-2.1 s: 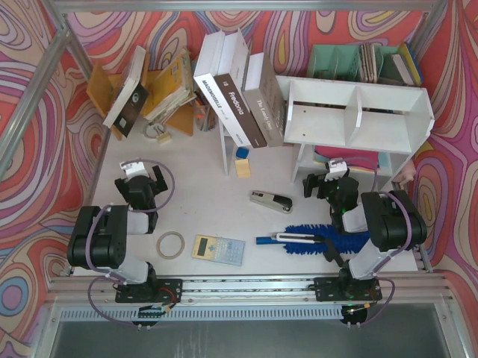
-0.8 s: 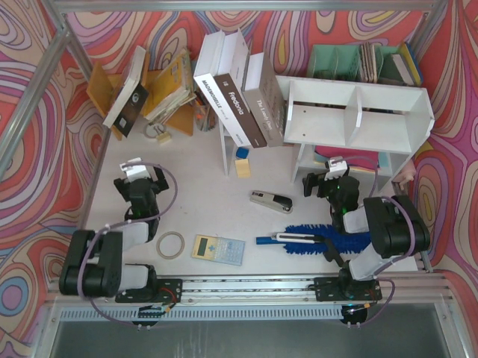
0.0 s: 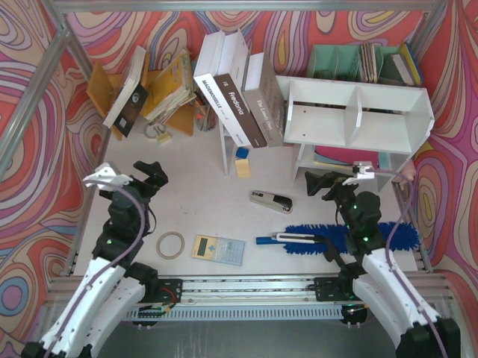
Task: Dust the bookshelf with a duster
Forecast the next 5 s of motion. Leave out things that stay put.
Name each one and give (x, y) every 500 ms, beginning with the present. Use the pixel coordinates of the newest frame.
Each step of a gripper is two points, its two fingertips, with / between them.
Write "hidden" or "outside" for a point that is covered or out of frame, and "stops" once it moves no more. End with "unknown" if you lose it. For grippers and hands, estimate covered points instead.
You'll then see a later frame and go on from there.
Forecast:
robot's left gripper: (134, 178)/(155, 163) (143, 191)/(164, 178) (157, 194)/(180, 184) (156, 198)/(178, 187) (158, 199)/(181, 189) (160, 200)/(183, 189) stops
robot's right gripper: (307, 171)/(330, 170) (296, 180)/(316, 184) (255, 211)/(283, 216) (273, 232)/(294, 245) (286, 227)/(302, 243) (285, 232)/(300, 247) (288, 233)/(299, 245) (289, 233)/(299, 245) (290, 234)/(297, 243) stops

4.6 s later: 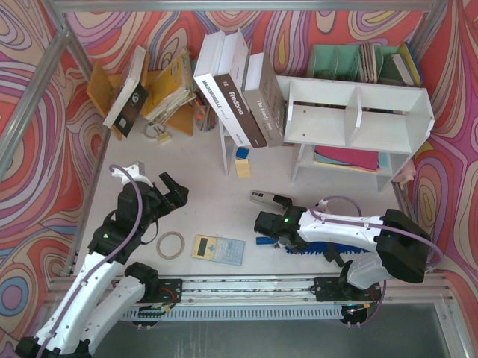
utility knife: (297, 238) (296, 237) hidden hidden hidden (288, 217) stops
robot's right gripper: (288, 233)/(296, 242) (289, 234)/(294, 241) (288, 228)/(292, 233) (287, 225)/(292, 232) (306, 228)/(318, 238) (324, 243)/(332, 252) (324, 246)/(334, 256) (322, 233)/(331, 244) (325, 233)/(332, 244) (324, 235)/(331, 247) (322, 234)/(330, 248)

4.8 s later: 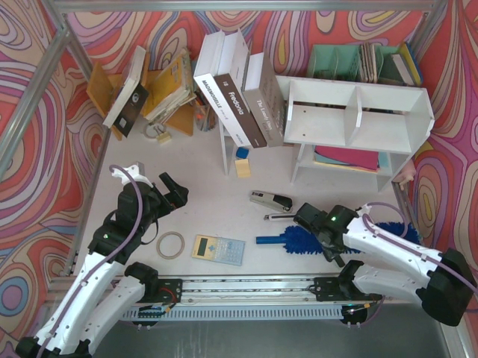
robot's left gripper: (163, 200)/(186, 190) (163, 200)/(186, 190) (165, 200)/(187, 190) (202, 203)/(225, 203) (254, 219)/(274, 235) (289, 225)/(302, 247) (310, 225)/(318, 247) (322, 233)/(325, 254) (331, 234)/(332, 250) (328, 255)/(330, 270) (329, 247)/(332, 262)
robot's right gripper: (321, 232)/(330, 247) (324, 236)/(330, 248) (326, 239)/(331, 251) (321, 206)/(331, 223) (316, 188)/(332, 198) (318, 179)/(334, 188) (324, 172)/(340, 181) (324, 163)/(342, 172) stops

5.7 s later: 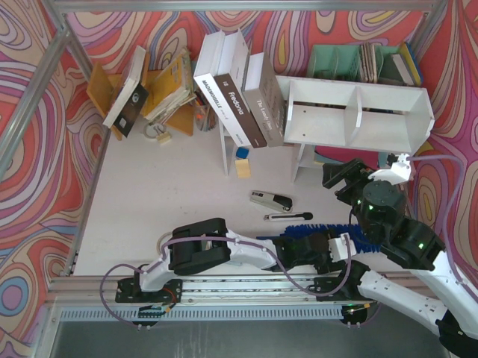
robot's left gripper: (333, 243)/(338, 262) (331, 239)/(337, 257) (332, 240)/(335, 248) (327, 235)/(328, 238) (322, 232)/(322, 232) (309, 214)/(309, 215) (271, 206)/(271, 206) (241, 199)/(241, 199) (230, 200)/(236, 202) (222, 191)/(240, 199) (204, 194)/(230, 201)
robot's right gripper: (327, 165)/(344, 175) (328, 166)/(346, 175) (328, 167)/(346, 176) (329, 166)/(347, 176) (329, 166)/(347, 176) (328, 166)/(346, 176) (323, 169)/(341, 179) (311, 179)/(328, 189) (309, 188)/(324, 202) (308, 191)/(323, 206) (309, 206)/(322, 223)

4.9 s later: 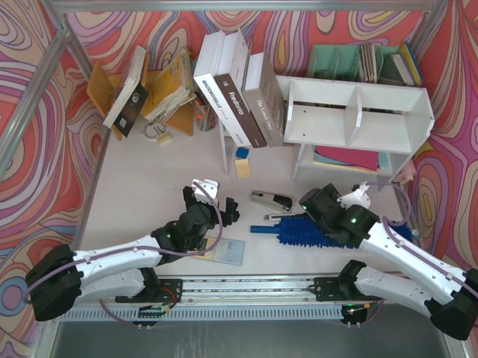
blue fluffy duster: (335, 233) (335, 233) (335, 233) (335, 233) (335, 232) (334, 230) (334, 228) (333, 225) (332, 224) (329, 221) (320, 221)
utility knife: (288, 217) (288, 217) (288, 217) (288, 217) (288, 217) (288, 217) (288, 217) (288, 217) hidden (226, 223) (226, 223)
robot's left gripper: (206, 193)/(232, 201) (199, 195)/(225, 201) (198, 194)/(225, 200) (199, 195)/(225, 200) (198, 195)/(225, 200) (199, 195)/(225, 201) (218, 196)/(242, 207) (249, 211)/(266, 226) (258, 222)/(271, 239) (268, 231)/(274, 240) (272, 238)/(275, 245)
robot's right gripper: (308, 202)/(321, 219) (316, 214)/(326, 234) (324, 218)/(330, 239) (323, 217)/(329, 237) (324, 221)/(329, 239) (328, 226)/(330, 233) (330, 228)/(330, 228) (330, 225)/(330, 225) (330, 223)/(330, 223) stops

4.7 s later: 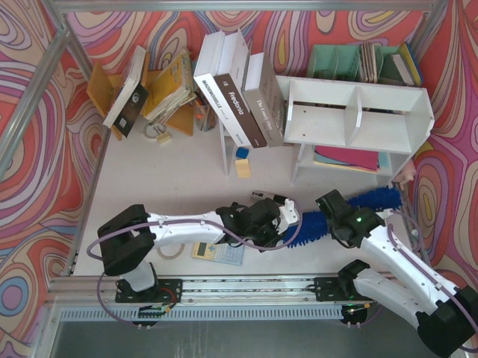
blue fluffy duster: (327, 219) (315, 222) (309, 222) (310, 221) (316, 220) (318, 221) (321, 222) (322, 222) (323, 221) (320, 217) (316, 209)
robot's left gripper: (272, 240)/(275, 246) (269, 238)/(272, 245) (266, 237)/(269, 244) (264, 238)/(267, 245) (265, 237)/(269, 245) (264, 234)/(270, 248) (267, 234)/(274, 248) (264, 236)/(273, 256) (264, 246)/(267, 252) (264, 244)/(267, 250) (256, 238)/(259, 244)
robot's right gripper: (331, 219)/(331, 220) (334, 216)/(336, 230) (327, 213)/(330, 230) (322, 207)/(325, 224) (322, 207)/(323, 212) (323, 211)/(323, 215) (323, 212)/(323, 216) (322, 212)/(323, 216) (322, 211)/(322, 215) (322, 210)/(323, 214) (329, 194)/(333, 215)

